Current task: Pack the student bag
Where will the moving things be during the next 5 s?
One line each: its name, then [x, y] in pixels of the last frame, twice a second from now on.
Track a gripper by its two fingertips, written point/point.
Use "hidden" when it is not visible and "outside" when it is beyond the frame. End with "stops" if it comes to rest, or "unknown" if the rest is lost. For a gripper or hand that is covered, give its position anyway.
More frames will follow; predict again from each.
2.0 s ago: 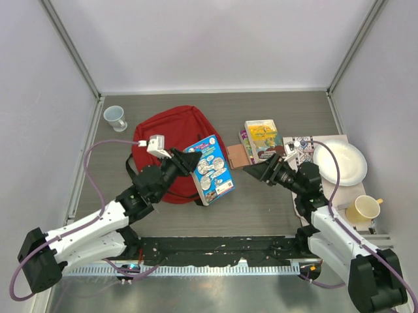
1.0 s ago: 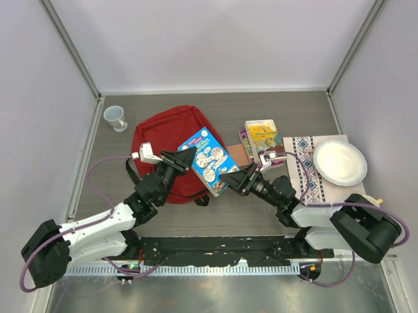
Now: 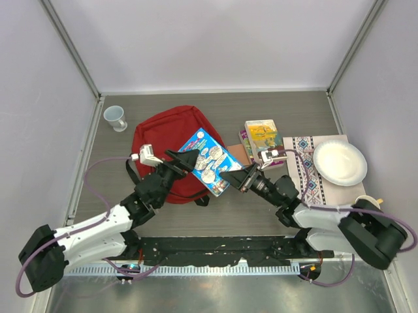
blue book: [210, 162] [250, 146] [261, 150] [263, 152] [263, 154] [263, 155] [249, 165] [230, 173] [215, 176] [206, 169] [200, 162]
red backpack: [179, 155] [179, 155] [179, 155] [179, 155] [179, 155] [179, 155] [180, 155] [182, 156] [184, 158] [187, 161] [187, 161]
robot's left gripper: [186, 156]/[197, 149] [182, 165]/[204, 168] [199, 179]/[218, 189] [205, 182]/[216, 188] [210, 187]/[210, 187] [207, 178]/[207, 178] [197, 153]/[197, 153] [197, 143]/[197, 143] [199, 140]/[199, 140] stops
robot's right gripper: [221, 173]/[221, 174] [253, 160]/[257, 161] [264, 163]/[268, 165] [264, 165]/[269, 166] [264, 166]/[269, 168] [264, 167]/[268, 168] [254, 176]/[258, 178] [240, 184]/[242, 186] [223, 182]/[225, 184] [211, 172]/[212, 175] [197, 159]/[199, 162]

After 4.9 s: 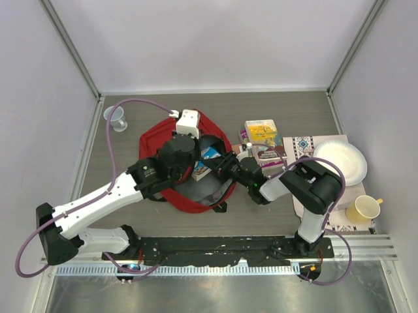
blue book: [200, 162] hidden hidden [190, 161] hidden hidden hidden hidden hidden hidden hidden
robot's left gripper: [200, 138]/[200, 138] [202, 140]/[202, 140] [198, 144]/[198, 144] [194, 145]/[194, 145] [194, 145]/[194, 145] [192, 148]/[193, 148] [187, 152]/[188, 152] [188, 159]/[194, 160] [192, 144]/[217, 146] [223, 129]/[244, 129] [237, 134]/[256, 131]
robot's right gripper: [202, 162]/[203, 165] [190, 156]/[192, 159] [188, 157]/[193, 163] [193, 164]/[201, 171] [196, 169]/[196, 169] [191, 165]/[194, 168] [214, 162]/[222, 165] [240, 159]/[257, 165] [271, 134]/[288, 146] [274, 134]/[288, 146] [271, 133]/[283, 145]

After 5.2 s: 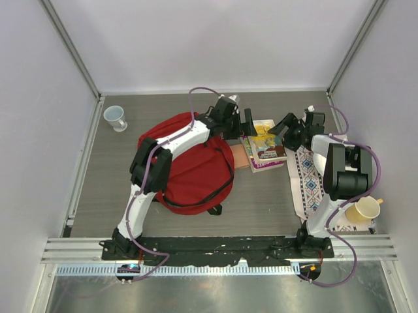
yellow illustrated book: [265, 141] [265, 142] [263, 142] [258, 142] [257, 141] [257, 140] [258, 134] [257, 122] [256, 116] [257, 116] [247, 116]
robot's left gripper: [238, 137]/[256, 134] [239, 146]/[257, 142] [243, 146]/[259, 142] [246, 146]/[255, 144] [246, 146]/[252, 144] [247, 145]/[252, 144] [238, 144]/[253, 140] [234, 117]/[248, 111] [243, 115]/[253, 109] [247, 115]/[253, 110] [248, 113]/[250, 111]
robot's right gripper: [269, 132]/[280, 143] [269, 144]/[277, 151] [271, 146]/[274, 149] [267, 143]/[270, 148] [264, 144]/[268, 151] [262, 146]/[264, 151] [263, 141]/[265, 144] [264, 130]/[265, 132] [264, 122]/[263, 125] stops

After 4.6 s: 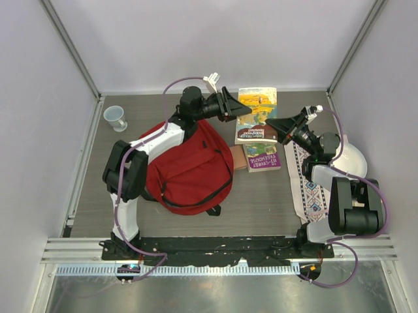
yellow illustrated book: [257, 115] [243, 117] [230, 118] [228, 115] [230, 114] [233, 115] [236, 117] [256, 127] [271, 133] [268, 135] [266, 136]
robot's left gripper: [248, 114]/[252, 111] [245, 114]/[247, 112] [222, 115]/[226, 113] [219, 112]/[222, 109] [222, 112]/[225, 109] [224, 113]/[226, 110] [221, 117]/[227, 111] [204, 129]/[222, 129] [207, 166]/[224, 178] [211, 179]/[224, 190] [213, 186]/[223, 193]
robot's right gripper: [265, 121]/[263, 124] [265, 121]/[262, 128] [262, 128]/[268, 137] [238, 136]/[240, 147] [239, 124]/[238, 133] [238, 122]/[236, 128] [239, 125]/[239, 128] [260, 137]/[262, 140] [270, 136]/[273, 140] [268, 140]/[271, 143] [267, 140]/[270, 144]

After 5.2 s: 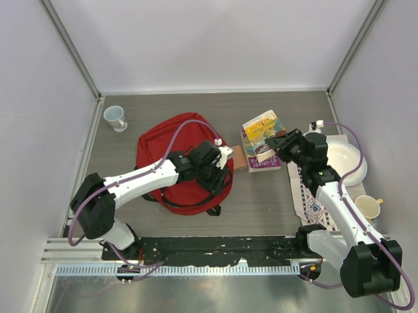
yellow illustrated book: [266, 136] [265, 136] [265, 140] [254, 146] [241, 155] [220, 167] [206, 166] [200, 160] [196, 159] [189, 161] [184, 159]
robot's left gripper: [214, 188]/[221, 193] [214, 184]/[214, 184] [201, 134]/[201, 134] [194, 122]/[194, 122] [189, 122]/[189, 122] [187, 122]/[187, 122] [186, 124]/[186, 123] [187, 124]/[187, 124] [187, 126]/[187, 126] [186, 127]/[186, 127] [187, 131]/[187, 131]
robot's right gripper: [267, 140]/[269, 144] [266, 141]/[269, 145] [266, 145]/[269, 149] [256, 151]/[258, 154] [253, 159]/[254, 161] [229, 173]/[230, 175] [211, 169]/[213, 172] [205, 159]/[206, 162] [203, 160]/[206, 163] [190, 162]/[193, 164] [183, 154]/[189, 161]

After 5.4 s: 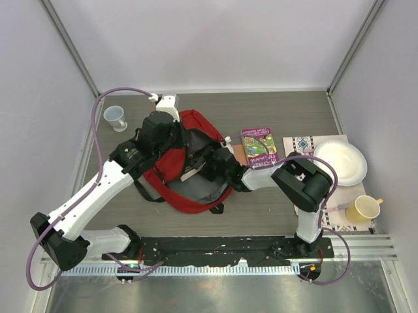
red backpack: [187, 162] [185, 159] [180, 155] stops
robot's left gripper: [188, 132]/[188, 132] [188, 132]/[188, 132] [188, 135]/[188, 135] [187, 138]/[187, 138] [192, 155]/[197, 155] [189, 151]/[210, 152] [222, 136]/[241, 136] [238, 141]/[256, 137] [243, 150]/[260, 145] [248, 152]/[261, 147] [250, 150]/[260, 146]
robot's right gripper: [187, 164]/[197, 171] [192, 169]/[193, 169] [181, 155]/[181, 155] [190, 158]/[197, 161] [231, 155]/[244, 160] [265, 145]/[278, 155] [271, 144]/[282, 155] [272, 141]/[281, 153] [270, 143]/[279, 154] stops

